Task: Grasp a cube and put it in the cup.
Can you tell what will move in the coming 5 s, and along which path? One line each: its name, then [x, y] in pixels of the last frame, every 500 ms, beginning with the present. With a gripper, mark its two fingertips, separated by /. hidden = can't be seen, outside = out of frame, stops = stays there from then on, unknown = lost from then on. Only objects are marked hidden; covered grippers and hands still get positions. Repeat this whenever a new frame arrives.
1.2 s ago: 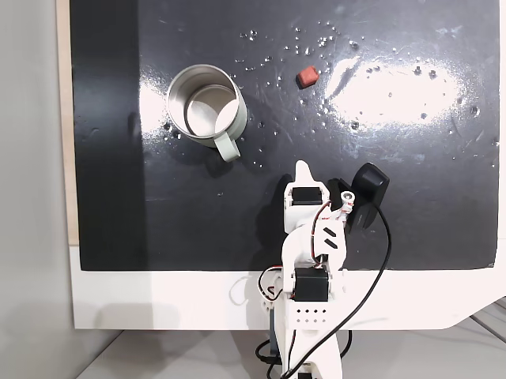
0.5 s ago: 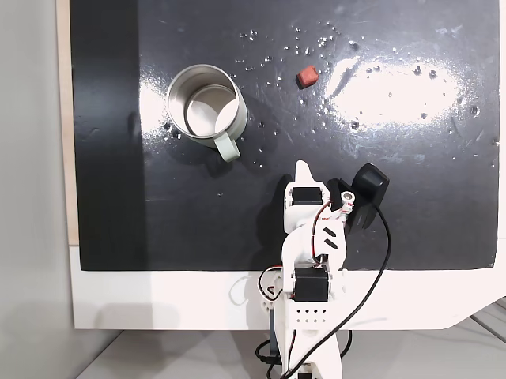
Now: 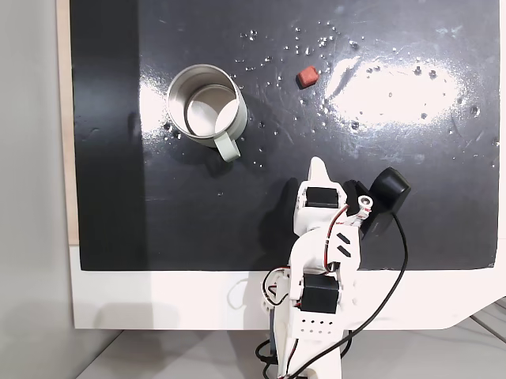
gripper: [319, 160]/[319, 160] [329, 127]/[329, 127] [331, 94]/[331, 94] [305, 90]/[305, 90] [302, 87]/[302, 87] [336, 74]/[336, 74] [333, 64]/[333, 64] [320, 66]/[320, 66] [317, 68]/[314, 60] [315, 73]/[302, 42] [315, 90]/[302, 64]

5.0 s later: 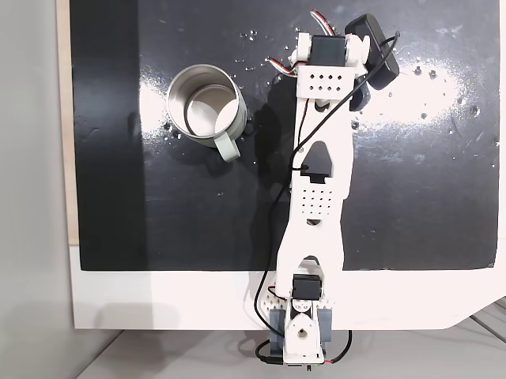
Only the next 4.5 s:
gripper: [315, 90]/[302, 64] [316, 91]/[310, 78] [317, 85]/[313, 76] [329, 56]/[325, 44] [334, 50]/[330, 38] [253, 86]/[245, 76] [236, 116]/[229, 107] [215, 110]/[209, 102] [204, 116]/[194, 103] [204, 116]/[182, 87]

